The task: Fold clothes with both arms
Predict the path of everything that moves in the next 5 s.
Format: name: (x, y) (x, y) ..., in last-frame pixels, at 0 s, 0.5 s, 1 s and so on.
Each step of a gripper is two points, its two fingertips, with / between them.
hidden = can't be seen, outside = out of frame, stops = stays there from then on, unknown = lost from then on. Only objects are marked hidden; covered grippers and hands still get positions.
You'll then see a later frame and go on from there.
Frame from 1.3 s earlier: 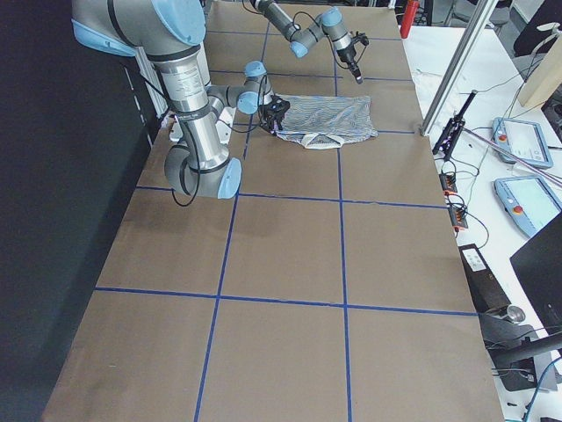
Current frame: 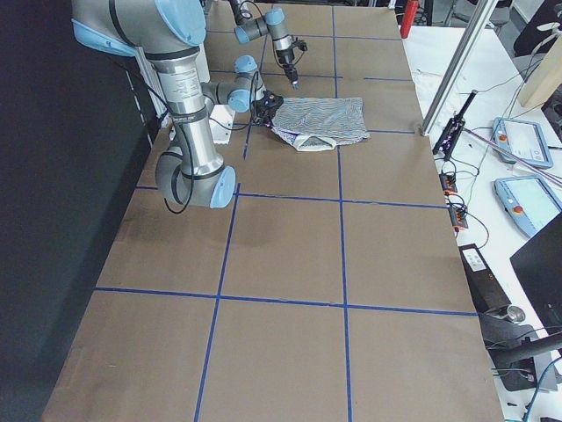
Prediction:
robot's left gripper: (293, 90)/(296, 92) (275, 96)/(279, 99) (269, 99)/(272, 102) (268, 100)/(270, 102) (268, 100)/(268, 100) (268, 83)/(269, 83) (310, 82)/(310, 82) (338, 88)/(338, 88) (359, 84)/(361, 86) (361, 69)/(362, 71) (364, 30)/(363, 32)
robot's right gripper: (272, 128)/(271, 129) (271, 128)/(270, 128) (271, 128)/(271, 128) (271, 127)/(270, 128) (270, 127)/(270, 128) (266, 118)/(265, 118) (309, 113)/(309, 114) (344, 124)/(343, 125) (369, 124)/(359, 137) (378, 149)/(370, 165) (393, 194)/(392, 216)

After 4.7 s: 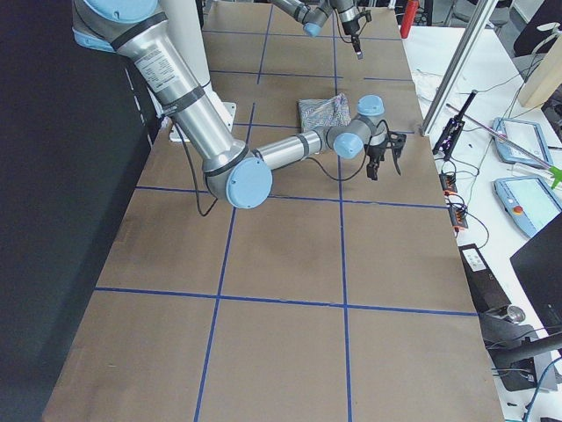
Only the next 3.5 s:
robot's left gripper: (362, 55)/(361, 57) (366, 14)/(364, 16) outside outside/(338, 3) outside/(326, 5) (332, 3)/(328, 10) (337, 4)/(334, 12) (338, 4)/(334, 12)
robot's right gripper: (383, 167)/(377, 185) (398, 210)/(400, 235) (388, 240)/(396, 269) (371, 248)/(380, 276) (364, 251)/(372, 278) (358, 258)/(367, 285) stops

